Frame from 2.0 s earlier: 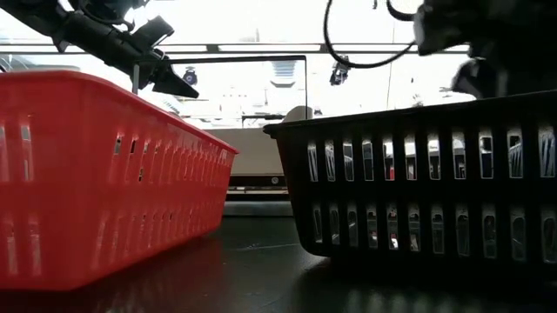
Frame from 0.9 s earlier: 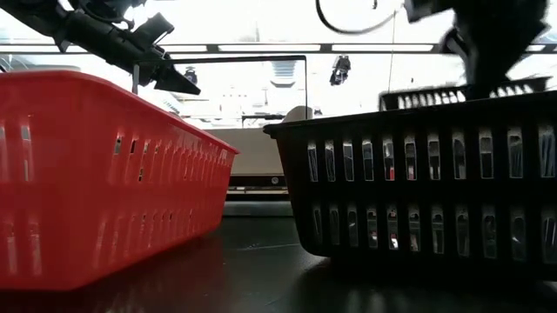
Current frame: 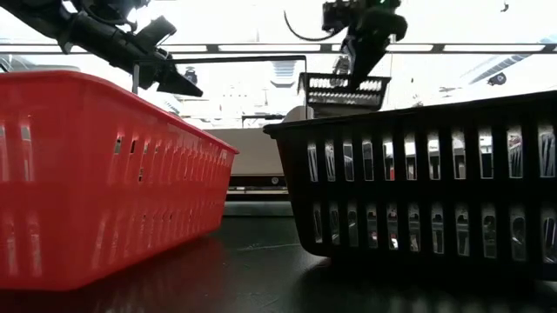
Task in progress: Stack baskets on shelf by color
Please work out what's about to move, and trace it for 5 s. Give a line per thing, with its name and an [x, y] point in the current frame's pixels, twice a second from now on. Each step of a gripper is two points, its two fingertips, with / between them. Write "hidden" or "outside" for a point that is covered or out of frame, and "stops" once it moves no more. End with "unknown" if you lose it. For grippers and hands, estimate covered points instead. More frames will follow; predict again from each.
small black slotted basket: [344, 96] [319, 106] [320, 117] [319, 118] [318, 119] [316, 130] hidden hidden hidden hidden hidden
robot's left gripper: [202, 93]/[202, 93] [211, 105]/[211, 105] [218, 84]/[218, 84] [222, 94]/[222, 94] [232, 121]/[232, 121] [225, 136]/[225, 136] [216, 133]/[216, 133] [212, 129]/[212, 129] [220, 117]/[220, 117] stops
robot's right gripper: [349, 92]/[349, 92] [324, 103]/[324, 103] [326, 114]/[326, 114] [326, 117]/[326, 117] [326, 117]/[326, 117] [326, 124]/[326, 124] [319, 140]/[319, 140] [307, 150]/[307, 150] [301, 122]/[299, 122] [347, 132]/[346, 132] [316, 145]/[316, 145]

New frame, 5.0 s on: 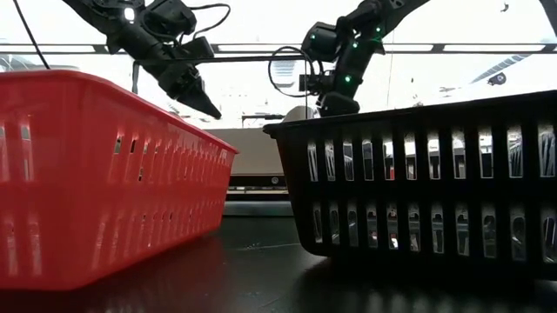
robot's left gripper: [220, 115]/[220, 115] [223, 112]/[223, 112] [222, 113]/[222, 113] [220, 115]/[220, 115] [220, 115]/[220, 115] [200, 129]/[200, 129] [190, 142]/[190, 142] [174, 96]/[174, 96] [151, 21]/[151, 21] outside outside
robot's right gripper: [316, 145]/[316, 145] [322, 141]/[322, 141] [297, 139]/[297, 139] [318, 151]/[318, 151] [299, 146]/[299, 146] [293, 150]/[293, 150] [292, 145]/[292, 145] [314, 96]/[314, 96] [336, 61]/[336, 61] [347, 70]/[347, 70] [346, 82]/[346, 82]

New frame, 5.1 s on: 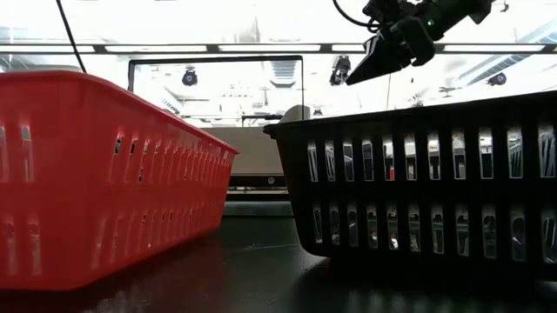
beige plastic bin: hidden hidden hidden hidden hidden [21, 46] [79, 31] [157, 16] [217, 15] [251, 24] [262, 24]
robot's right gripper: [346, 81]/[346, 81] [347, 82]/[347, 82] [347, 83]/[347, 83] [347, 83]/[347, 83] [347, 83]/[347, 83] [347, 83]/[347, 83] [346, 81]/[346, 81] [345, 80]/[345, 80] [333, 34]/[332, 35] outside outside

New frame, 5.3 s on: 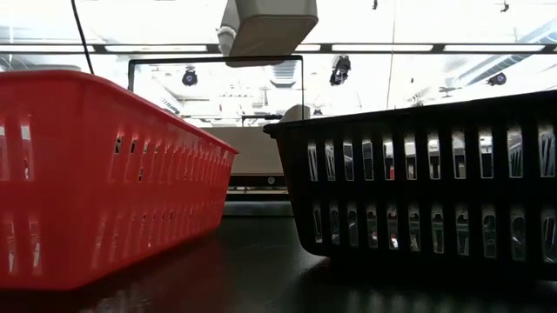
beige plastic bin: [268, 24] [256, 14] [255, 13] [260, 20] [260, 27] [249, 59] [239, 86] [236, 92] [233, 91] [232, 90] [233, 98]
robot's right gripper: outside outside outside [310, 10]/[310, 10] [322, 36]/[322, 36] [313, 64]/[313, 64] [306, 86]/[306, 86] [303, 90]/[303, 90] [304, 85]/[304, 85] stops

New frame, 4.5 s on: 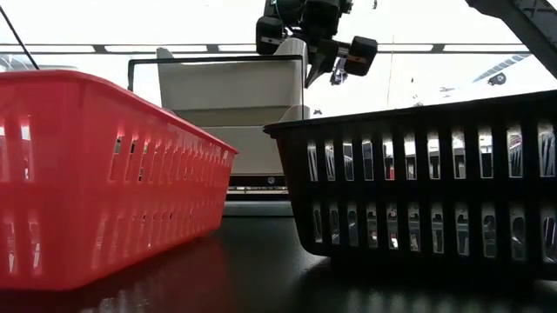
beige plastic bin: [232, 90] [233, 98] [234, 103] [235, 106] [234, 107] [233, 111] [233, 122] [233, 127] stops
robot's left gripper: outside outside outside outside outside outside outside [196, 8]/[195, 2] [164, 85]/[164, 85] [167, 120]/[167, 120] [174, 123]/[174, 123]
robot's right gripper: [305, 83]/[305, 83] [302, 83]/[302, 83] [307, 84]/[299, 82] [304, 80]/[289, 78] [299, 73]/[292, 72] [301, 82]/[300, 82] [304, 82]/[295, 81] [320, 49]/[317, 51] [349, 63]/[349, 63] [341, 116]/[341, 116] [316, 129]/[316, 129]

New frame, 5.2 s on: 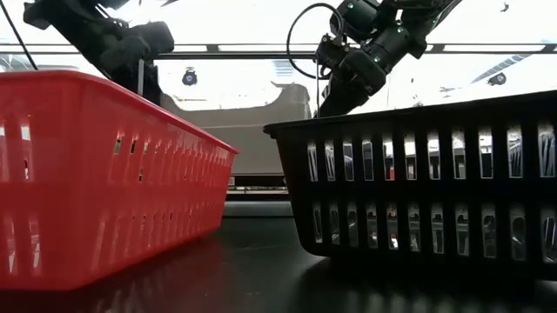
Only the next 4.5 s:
robot's left gripper: [178, 117]/[178, 117] [176, 110]/[176, 110] [172, 108]/[172, 108] [164, 103]/[164, 103] [172, 83]/[172, 83] [170, 77]/[170, 77] stops
robot's right gripper: [310, 124]/[310, 124] [304, 121]/[304, 121] [305, 121]/[305, 121] [313, 114]/[313, 114] [334, 120]/[336, 122] [371, 141]/[366, 142] [361, 152]/[357, 152] [362, 158]/[358, 159] [362, 166]/[358, 166] [365, 184]/[363, 183]

